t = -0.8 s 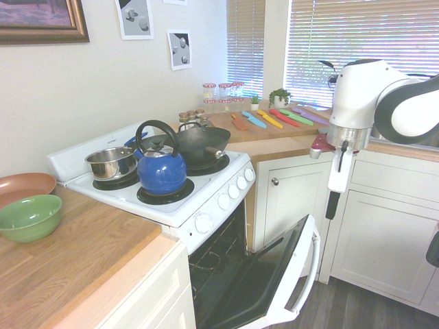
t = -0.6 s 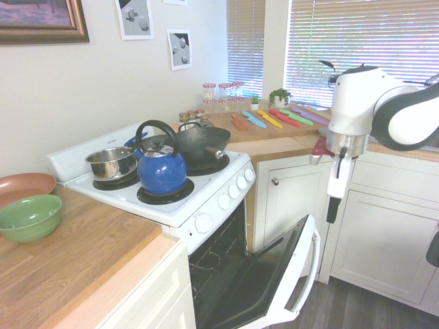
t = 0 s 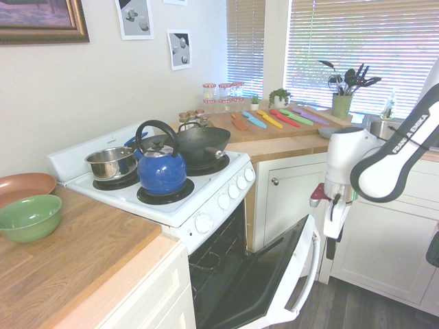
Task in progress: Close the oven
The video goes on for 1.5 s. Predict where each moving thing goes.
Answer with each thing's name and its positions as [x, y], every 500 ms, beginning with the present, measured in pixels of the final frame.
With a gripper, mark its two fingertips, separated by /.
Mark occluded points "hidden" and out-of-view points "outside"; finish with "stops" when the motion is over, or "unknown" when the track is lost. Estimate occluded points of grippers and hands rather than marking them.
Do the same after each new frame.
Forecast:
white oven door: [262, 282] [261, 282] [253, 280] [244, 278]
robot gripper: [329, 259]/[331, 256] [314, 288]/[316, 285] [293, 279]/[295, 276] [272, 270]/[274, 267]

